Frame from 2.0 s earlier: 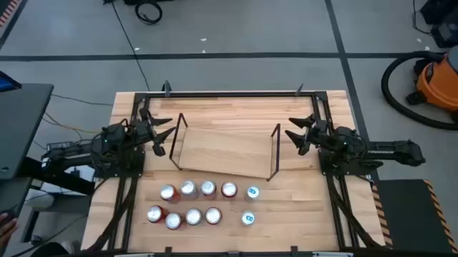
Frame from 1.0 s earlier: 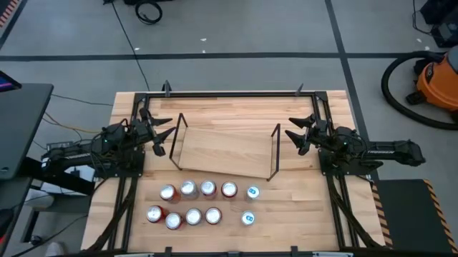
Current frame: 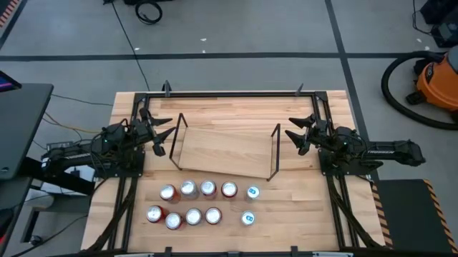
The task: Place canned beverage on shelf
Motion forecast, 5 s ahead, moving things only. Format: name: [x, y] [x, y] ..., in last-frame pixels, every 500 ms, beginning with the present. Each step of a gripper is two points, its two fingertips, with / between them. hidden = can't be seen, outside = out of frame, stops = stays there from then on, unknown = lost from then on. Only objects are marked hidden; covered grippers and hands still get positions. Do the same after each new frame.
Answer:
robot's left gripper: [173, 119]/[176, 127] [173, 119]/[176, 127] [166, 111]/[168, 119] [174, 108]/[176, 117] [178, 108]/[180, 118] [187, 111]/[189, 120] [189, 113]/[190, 122] [187, 127]/[188, 136] [194, 139]/[197, 148] stops
robot's right gripper: [285, 130]/[289, 118] [286, 129]/[289, 118] [300, 116]/[304, 105] [286, 115]/[292, 101] [256, 111]/[261, 95] [237, 133]/[240, 116] [229, 154]/[230, 136] [229, 175]/[229, 155] [226, 190]/[223, 172] [229, 201]/[224, 184] [247, 203]/[242, 182]

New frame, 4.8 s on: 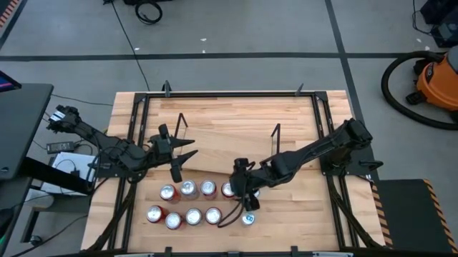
slim silver can with blue tab: [252, 194] hidden hidden hidden hidden hidden hidden [255, 139] stops
robot's right gripper: [237, 201]/[231, 180] [251, 203]/[247, 182] [253, 202]/[249, 183] [252, 197]/[249, 182] [250, 194]/[248, 180] [249, 183]/[247, 169] [250, 154]/[248, 141] [256, 144]/[255, 132] stops

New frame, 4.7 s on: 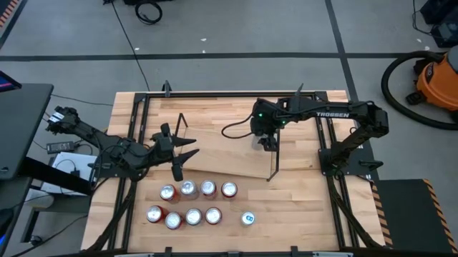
robot's right gripper: [258, 144]/[256, 131] [258, 143]/[256, 128] [251, 140]/[249, 123] [248, 165]/[245, 146] [238, 191]/[233, 173] [232, 198]/[226, 179] [232, 200]/[227, 180] [232, 202]/[226, 182] [231, 203]/[225, 184] stops

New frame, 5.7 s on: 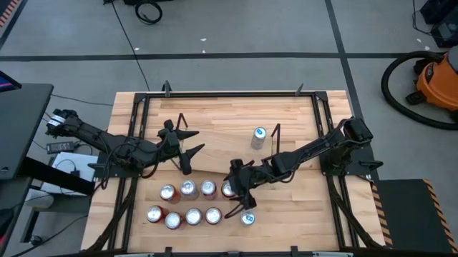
red soda can: [229, 191] [229, 191] [229, 191] [229, 191] [229, 191] [228, 189] [228, 186] [230, 181] [231, 164] [232, 143] [235, 134]
robot's right gripper: [230, 199]/[225, 181] [233, 197]/[228, 179] [230, 197]/[225, 179] [231, 202]/[224, 182] [231, 199]/[225, 181] [231, 197]/[226, 181] [230, 193]/[225, 177] [232, 189]/[227, 173] [231, 169]/[231, 152] [231, 148]/[233, 132] [232, 139]/[235, 124]

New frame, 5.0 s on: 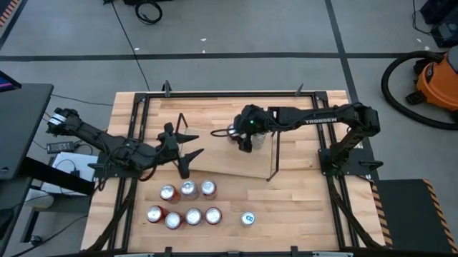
robot's left gripper: [199, 136]/[204, 149] [199, 136]/[204, 149] [199, 136]/[204, 149] [199, 136]/[204, 149] [199, 136]/[204, 149] [196, 139]/[200, 152] [194, 139]/[198, 152] [201, 152]/[204, 165] [210, 172]/[212, 187] [211, 173]/[216, 191] [209, 175]/[214, 192]
robot's right gripper: [232, 139]/[235, 124] [234, 139]/[236, 125] [234, 139]/[236, 124] [233, 138]/[236, 122] [233, 136]/[236, 118] [229, 156]/[228, 136] [223, 186]/[219, 166] [235, 178]/[233, 157] [246, 174]/[246, 154] [245, 179]/[244, 159] [245, 181]/[244, 161]

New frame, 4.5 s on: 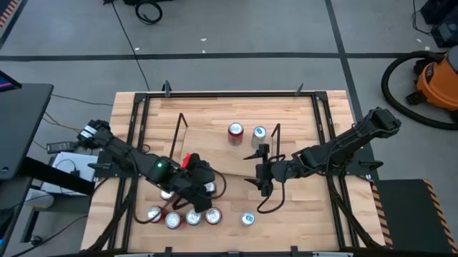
red and silver soda can: [208, 190] hidden hidden hidden hidden hidden hidden hidden [224, 177] [229, 158] [238, 155]
robot's left gripper: [211, 173]/[216, 191] [209, 175]/[214, 192] [208, 174]/[215, 190] [207, 177]/[214, 192] [206, 177]/[213, 192] [207, 179]/[214, 195] [209, 180]/[213, 194] [209, 173]/[213, 187] [221, 168]/[221, 184] [228, 151]/[225, 166] [239, 149]/[231, 163]
robot's right gripper: [245, 179]/[244, 159] [245, 181]/[244, 161] [245, 181]/[244, 161] [245, 182]/[244, 162] [245, 183]/[243, 163] [245, 183]/[243, 163] [245, 183]/[243, 163] [250, 178]/[249, 157] [261, 172]/[258, 150] [262, 165]/[260, 143] [271, 155]/[271, 132]

